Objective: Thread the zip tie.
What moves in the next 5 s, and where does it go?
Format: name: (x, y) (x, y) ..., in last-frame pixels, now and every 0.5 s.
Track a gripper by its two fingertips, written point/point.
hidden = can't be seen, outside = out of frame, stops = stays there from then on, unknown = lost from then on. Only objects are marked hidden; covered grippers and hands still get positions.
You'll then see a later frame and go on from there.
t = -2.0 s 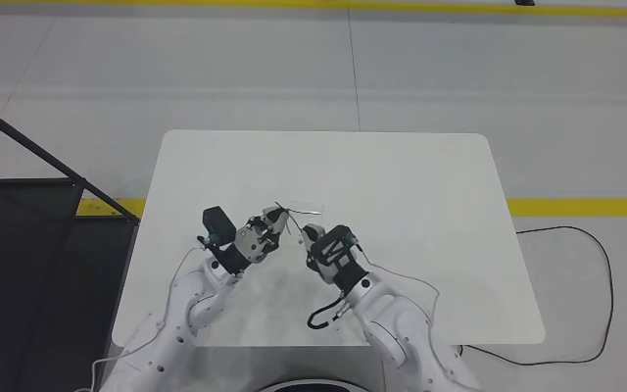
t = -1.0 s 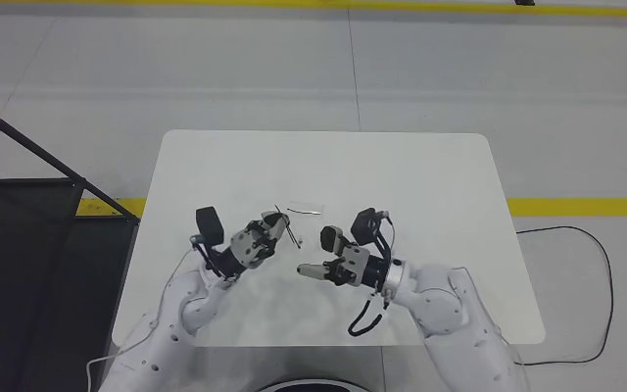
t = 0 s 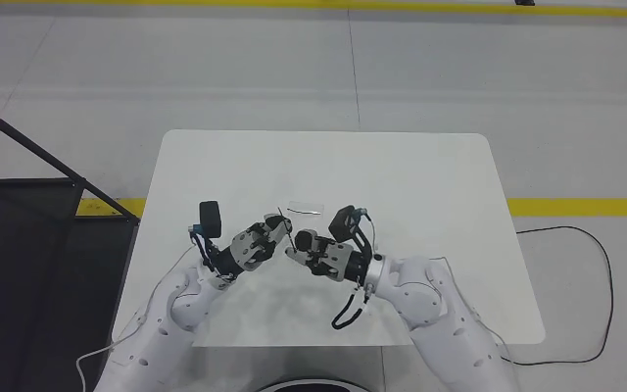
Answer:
black zip tie: (289, 233) (289, 233) (291, 244) (294, 254) (291, 264) stops
robot's left gripper: (290, 219)/(290, 219) (291, 219)/(291, 220) (278, 206)/(289, 231) (258, 204)/(265, 245) (271, 212)/(259, 240) (283, 223)/(262, 242) (287, 230)/(269, 233) (292, 237)/(280, 240) (288, 239)/(287, 239) (282, 232)/(281, 232) (268, 222)/(268, 222)
robot's right gripper: (285, 253)/(297, 237) (289, 244)/(289, 243) (294, 241)/(294, 241) (301, 260)/(301, 259) (304, 278)/(304, 277) (300, 281)/(300, 280) (300, 283)/(300, 283) (304, 278)/(304, 278) (305, 277)/(305, 277) (305, 286)/(305, 286) (313, 315)/(313, 315)

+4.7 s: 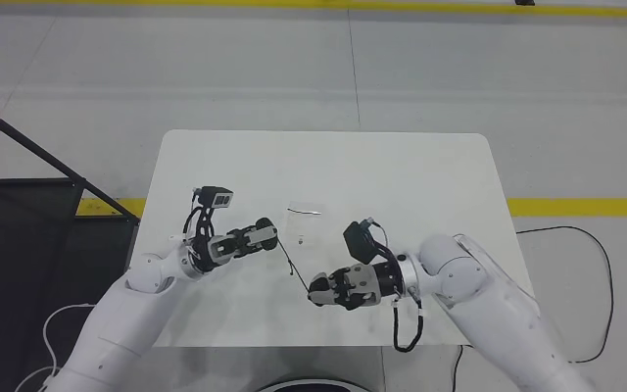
black zip tie: (291, 266) (290, 268) (289, 271) (289, 266) (298, 248) (307, 230) (304, 228) (300, 224) (298, 220) (295, 211) (298, 216)
robot's left gripper: (277, 228)/(277, 228) (266, 223)/(266, 223) (273, 229)/(273, 230) (265, 223)/(265, 223) (255, 213)/(255, 213) (283, 212)/(283, 212) (283, 208)/(283, 209) (286, 218)/(287, 219) (293, 228)/(294, 229) (297, 217)/(297, 217) (306, 226)/(307, 226)
robot's right gripper: (308, 297)/(308, 296) (319, 319)/(318, 319) (324, 310)/(324, 310) (322, 283)/(322, 281) (347, 286)/(342, 245) (361, 288)/(352, 245) (368, 288)/(357, 245) stops

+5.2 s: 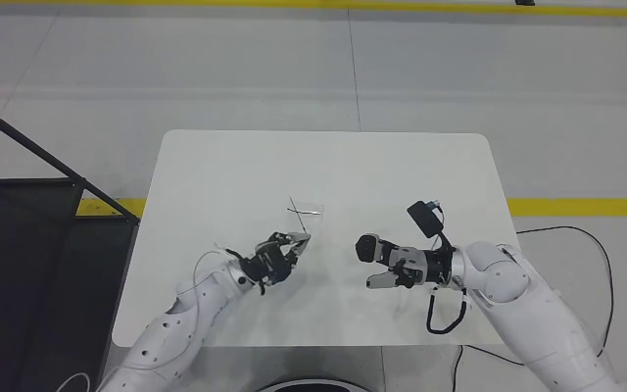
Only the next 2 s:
robot's left gripper: (311, 234)/(311, 234) (313, 238)/(319, 250) (310, 231)/(319, 248) (305, 221)/(321, 248) (278, 211)/(311, 273)

